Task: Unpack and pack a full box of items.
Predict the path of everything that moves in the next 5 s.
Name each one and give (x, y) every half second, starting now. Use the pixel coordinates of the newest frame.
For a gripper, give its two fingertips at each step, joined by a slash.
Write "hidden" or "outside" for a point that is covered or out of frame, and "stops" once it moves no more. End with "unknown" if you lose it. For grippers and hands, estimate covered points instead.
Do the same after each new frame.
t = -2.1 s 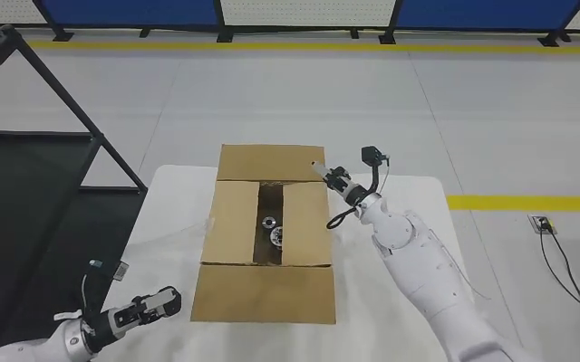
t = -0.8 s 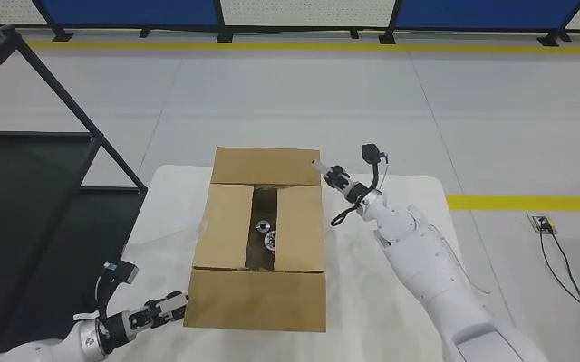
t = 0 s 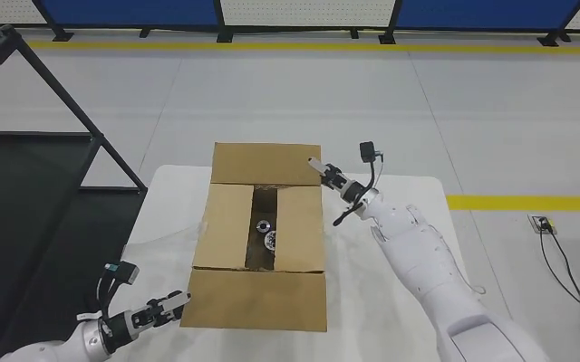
robot's left gripper: (186, 299)/(187, 294) (189, 288)/(184, 283) (190, 297)/(189, 293) (195, 287)/(185, 287) (196, 249)/(192, 250) (205, 232)/(218, 236) (215, 228)/(227, 234) (228, 216)/(246, 218) (232, 213)/(251, 213) (217, 197)/(227, 192) (149, 194)/(137, 182)
robot's right gripper: (309, 159)/(322, 170) (313, 157)/(322, 166) (314, 158)/(323, 165) (312, 158)/(321, 162) (306, 169)/(317, 165) (295, 177)/(312, 174) (290, 179)/(309, 181) (289, 174)/(305, 193) (294, 180)/(303, 206) (295, 192)/(304, 216) (299, 196)/(306, 217)

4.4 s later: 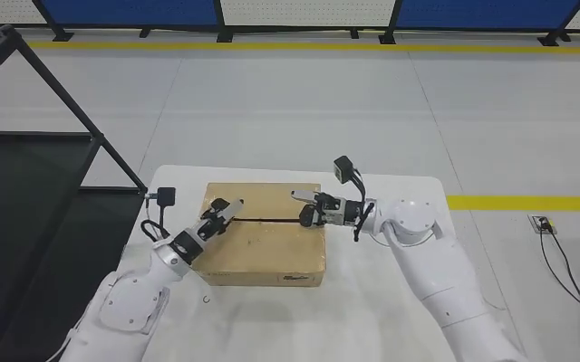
clear tape strip: (161, 244) (161, 244) (161, 244) (161, 244) (161, 244) (161, 244) (161, 244) (158, 240) (151, 230) (143, 221) (141, 212)
robot's left gripper: (226, 204)/(241, 201) (149, 194)/(136, 182) (153, 200)/(141, 186) (155, 217)/(147, 200) (165, 234)/(162, 214) (171, 243)/(168, 221) (179, 257)/(170, 229) (187, 238)/(167, 208) (177, 219)/(146, 194) (170, 205)/(134, 183) (162, 197)/(122, 177)

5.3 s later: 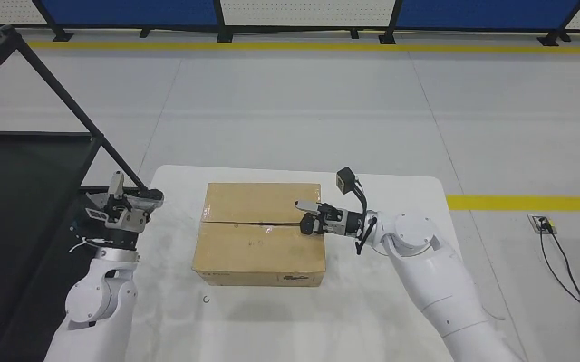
clear tape strip: (147, 206) (162, 199) (174, 195) (188, 194) (206, 195) (216, 197) (226, 198) (234, 200) (240, 202) (246, 205) (252, 207)
robot's left gripper: (157, 192)/(115, 172) (157, 182)/(116, 166) (162, 174)/(121, 158) (177, 172)/(144, 159) (207, 175)/(191, 164) (224, 179)/(221, 167) (240, 182)/(250, 171) (255, 184)/(271, 176) (265, 186)/(286, 178) (274, 188)/(297, 182) (281, 191)/(307, 186)
robot's right gripper: (297, 202)/(303, 223) (297, 202)/(303, 224) (303, 201)/(307, 223) (306, 197)/(309, 221) (306, 198)/(310, 222) (306, 199)/(310, 223) (309, 199)/(312, 223) (312, 198)/(314, 222) (318, 196)/(317, 220) (327, 199)/(322, 222) (343, 203)/(332, 225)

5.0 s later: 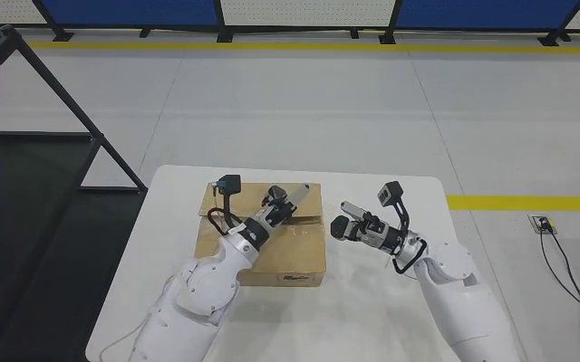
clear tape strip: (252, 207) (256, 209) (260, 210) (265, 211) (268, 217) (268, 221) (268, 224) (268, 224) (268, 224) (268, 225) (268, 230)
robot's left gripper: (281, 191)/(307, 186) (287, 191)/(317, 186) (296, 190)/(329, 186) (303, 191)/(338, 189) (313, 194)/(351, 194) (313, 184)/(346, 187) (167, 164)/(165, 156) (159, 202)/(156, 196) stops
robot's right gripper: (343, 203)/(332, 225) (352, 208)/(338, 229) (355, 210)/(341, 231) (356, 210)/(341, 231) (358, 211)/(343, 232) (363, 210)/(346, 230) (352, 219)/(347, 229) (342, 243)/(346, 249) (329, 235)/(332, 248) (343, 230)/(331, 241) (350, 250)/(333, 254)

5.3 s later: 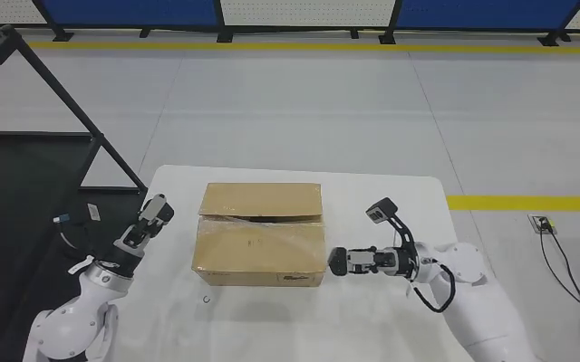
clear tape strip: (267, 233) (267, 231) (268, 226) (269, 217) (269, 218) (268, 221) stops
robot's left gripper: (164, 203)/(161, 196) (161, 204)/(157, 196) (160, 205)/(155, 197) (164, 209)/(162, 201) (171, 211)/(171, 203) (170, 213)/(169, 206) (174, 214)/(174, 208) (174, 216)/(176, 209) (173, 214)/(175, 207) (167, 214)/(166, 207) (171, 214)/(171, 207)
robot's right gripper: (351, 257)/(329, 260) (357, 223)/(328, 254) (353, 204)/(322, 242) (357, 172)/(318, 217) (363, 165)/(323, 206) (362, 197)/(334, 213) (348, 223)/(348, 241) (338, 221)/(329, 240) (352, 235)/(328, 245) (328, 223)/(320, 231) (338, 227)/(337, 244)

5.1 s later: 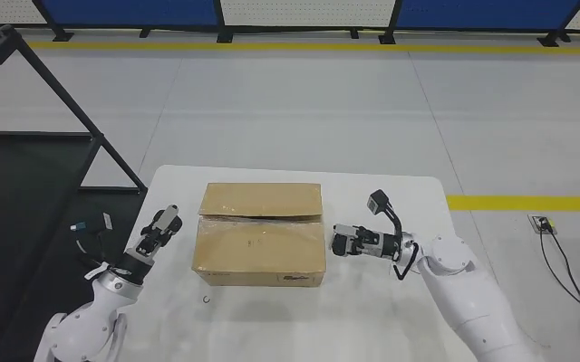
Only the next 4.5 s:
robot's left gripper: (172, 214)/(174, 207) (172, 214)/(174, 207) (171, 213)/(173, 206) (195, 211)/(206, 206) (212, 204)/(225, 194) stops
robot's right gripper: (335, 226)/(333, 243) (346, 229)/(328, 239) (333, 232)/(319, 241) (333, 207)/(318, 228) (335, 211)/(319, 232) (326, 207)/(318, 227) (322, 204)/(318, 214) (323, 188)/(331, 199) (331, 189)/(344, 201) (330, 199)/(345, 210)

